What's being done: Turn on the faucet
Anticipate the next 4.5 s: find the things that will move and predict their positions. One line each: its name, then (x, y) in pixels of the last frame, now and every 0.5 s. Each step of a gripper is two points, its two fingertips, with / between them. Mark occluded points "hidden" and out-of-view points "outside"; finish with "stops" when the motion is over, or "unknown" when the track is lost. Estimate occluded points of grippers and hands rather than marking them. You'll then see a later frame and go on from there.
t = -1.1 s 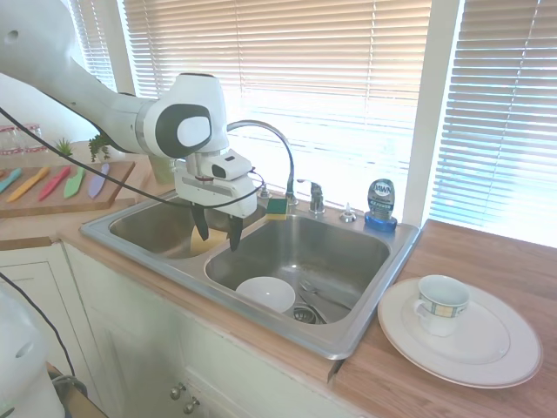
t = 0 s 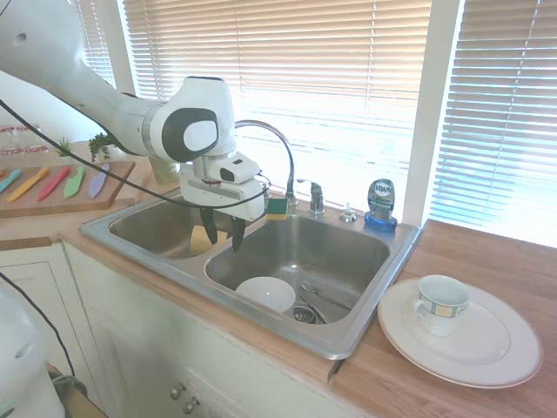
gripper: (241, 252)/(216, 242) (236, 249)/(224, 244) (249, 236)/(249, 236) (287, 212)/(287, 212) (305, 204)/(305, 204) (307, 185)/(307, 185) (311, 174)/(311, 174) (313, 173)/(313, 173) (303, 205)/(303, 205) (277, 217)/(277, 217)

